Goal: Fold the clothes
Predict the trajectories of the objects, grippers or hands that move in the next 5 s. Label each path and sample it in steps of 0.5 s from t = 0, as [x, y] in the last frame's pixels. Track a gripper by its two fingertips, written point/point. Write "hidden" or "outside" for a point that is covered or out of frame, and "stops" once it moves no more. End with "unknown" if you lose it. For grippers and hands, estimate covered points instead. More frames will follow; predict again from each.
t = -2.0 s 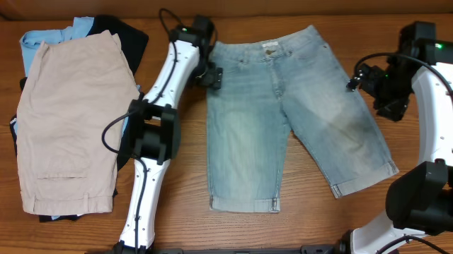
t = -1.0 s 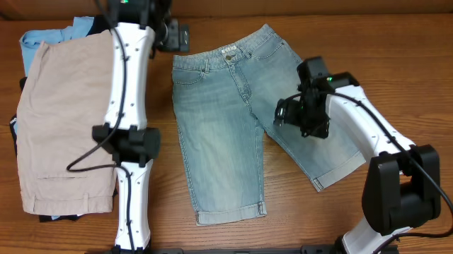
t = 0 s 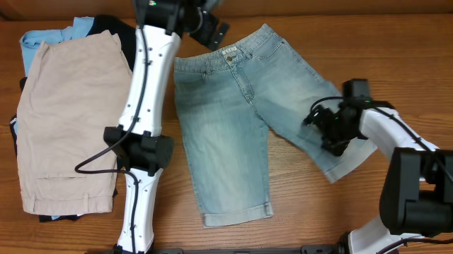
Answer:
light blue denim shorts: [258, 125] [276, 121] [283, 122] [283, 122] [277, 126] [265, 130] [260, 132] [266, 130] [280, 126] stops
robot's left gripper: [195, 14]/[224, 34] [215, 23]/[240, 43] [220, 41]/[242, 60] [223, 58]/[244, 76] [192, 84]/[220, 91] [174, 105]/[204, 108] [165, 88]/[195, 88] [157, 52]/[189, 52] [151, 56]/[184, 58] [136, 58]/[170, 61] [141, 62]/[174, 62]
robot's right gripper: [305, 124]/[325, 146] [338, 106]/[359, 129] [347, 85]/[374, 106] [334, 86]/[363, 105] [321, 97]/[350, 115] [286, 143]/[317, 156] [275, 164]/[307, 175] [285, 165]/[314, 181] [339, 133]/[362, 156] [350, 115]/[376, 141] [319, 157]/[346, 184]

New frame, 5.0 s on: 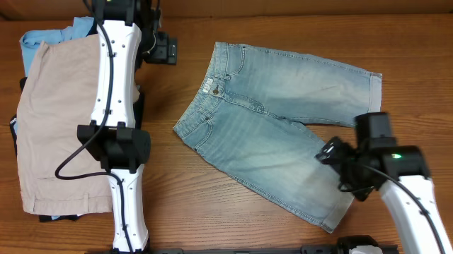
light blue denim shorts: [283, 125] [283, 125] [283, 125] [284, 125] [287, 124] [297, 102] [301, 97] stops
robot's left gripper: [141, 62]/[174, 62] [141, 56]/[176, 56] [141, 55]/[176, 55] [142, 53]/[176, 53] [142, 52]/[176, 52] [142, 50]/[176, 50] [144, 58]/[178, 58] [199, 100]/[223, 103] [219, 125]/[240, 130] [222, 144]/[242, 154] [227, 146]/[240, 153]
robot's right gripper: [319, 157]/[346, 184] [304, 169]/[327, 190] [305, 168]/[327, 190] [313, 163]/[328, 190] [317, 163]/[338, 186] [356, 83]/[379, 99] [364, 84]/[394, 101] [390, 87]/[418, 113] [406, 92]/[432, 121] [398, 97]/[424, 126] [395, 101]/[420, 129]

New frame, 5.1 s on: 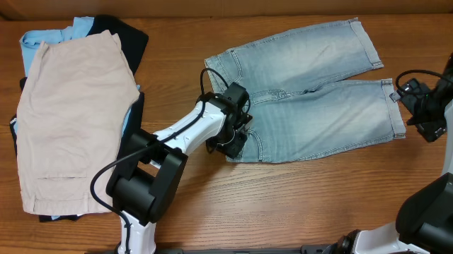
light blue denim shorts: [301, 97] [294, 98] [288, 99] [282, 100] [277, 99] [272, 98] [265, 102] [251, 89] [247, 79] [244, 75] [241, 74]
robot's left gripper: [230, 149]/[235, 152] [204, 140]/[204, 140] [196, 128]/[197, 128] [196, 127]/[197, 127] [193, 130]/[194, 130] [184, 135]/[185, 135] [179, 159]/[180, 159] [164, 131]/[165, 131] [162, 82]/[163, 82] [159, 68]/[169, 64] [132, 61]/[163, 49]
robot's right gripper: [395, 101]/[420, 129] [386, 106]/[407, 129] [331, 160]/[350, 178] [341, 162]/[353, 179] [360, 167]/[360, 168] [382, 122]/[383, 123] [375, 115]/[376, 116] [344, 72]/[345, 72] [334, 69]/[334, 70] [320, 64]/[324, 66] [307, 62]/[332, 77]

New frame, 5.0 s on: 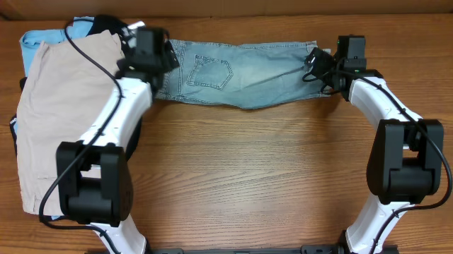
light blue denim shorts: [241, 74] [241, 74] [242, 75] [265, 85] [267, 86] [267, 86] [261, 87] [255, 87] [250, 86] [247, 80] [250, 79]
robot's left gripper: [133, 62]/[164, 50] [135, 66]/[169, 59] [136, 69]/[169, 63] [137, 74]/[170, 69] [158, 59]/[190, 64] [169, 70]/[197, 78] [178, 78]/[201, 84] [194, 79]/[195, 79] [166, 69]/[167, 69] [184, 43]/[185, 43] [217, 43]/[218, 43]
robot's right gripper: [308, 61]/[332, 76] [309, 80]/[333, 94] [324, 95]/[324, 95] [347, 107]/[361, 117] [341, 75]/[365, 86] [332, 84]/[356, 94] [331, 86]/[354, 96] [331, 88]/[354, 97] [326, 91]/[329, 93] [303, 95]/[303, 95] [303, 100]/[303, 100]

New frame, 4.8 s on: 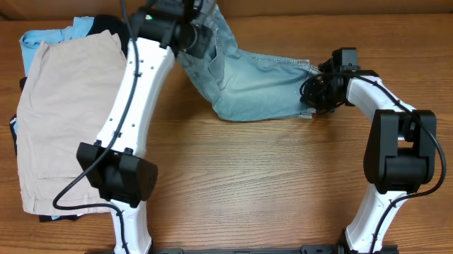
light blue denim shorts: [244, 76] [261, 83] [273, 86] [275, 87] [273, 87] [273, 87] [273, 87] [274, 84] [270, 78] [323, 57] [354, 45]
robot's left gripper: [199, 39]/[200, 39] [250, 59]/[252, 59] [271, 64]/[272, 65] [279, 57]/[281, 57] [275, 56]/[304, 71] [244, 38]/[275, 48] [204, 42]/[237, 50] [199, 44]/[233, 52] [199, 43]/[232, 51] [199, 42]/[233, 50] [200, 39]/[233, 47]
robot's right gripper: [303, 100]/[303, 100] [303, 100]/[303, 100] [305, 98]/[305, 98] [306, 98]/[306, 98] [309, 95]/[311, 97] [323, 68]/[344, 84] [297, 88]/[324, 97] [306, 90]/[315, 93] [309, 83]/[310, 84] [380, 81]/[380, 82] [371, 65]/[371, 66]

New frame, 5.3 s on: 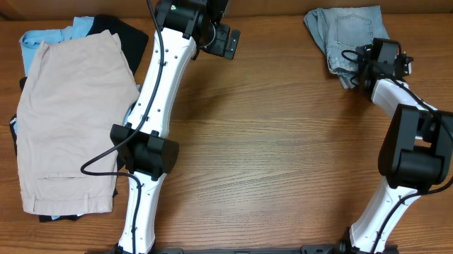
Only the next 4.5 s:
robot's left gripper: [199, 39]/[233, 47] [198, 38]/[232, 46] [198, 38]/[232, 46] [198, 38]/[232, 46] [198, 38]/[232, 46] [198, 38]/[232, 46] [198, 38]/[232, 46] [198, 38]/[232, 46] [193, 36]/[227, 48] [97, 26]/[153, 33]
robot's right gripper: [368, 52]/[372, 81] [385, 23]/[410, 51] [382, 20]/[413, 44] [391, 16]/[423, 41] [362, 106]/[391, 120] [344, 137]/[371, 147] stops

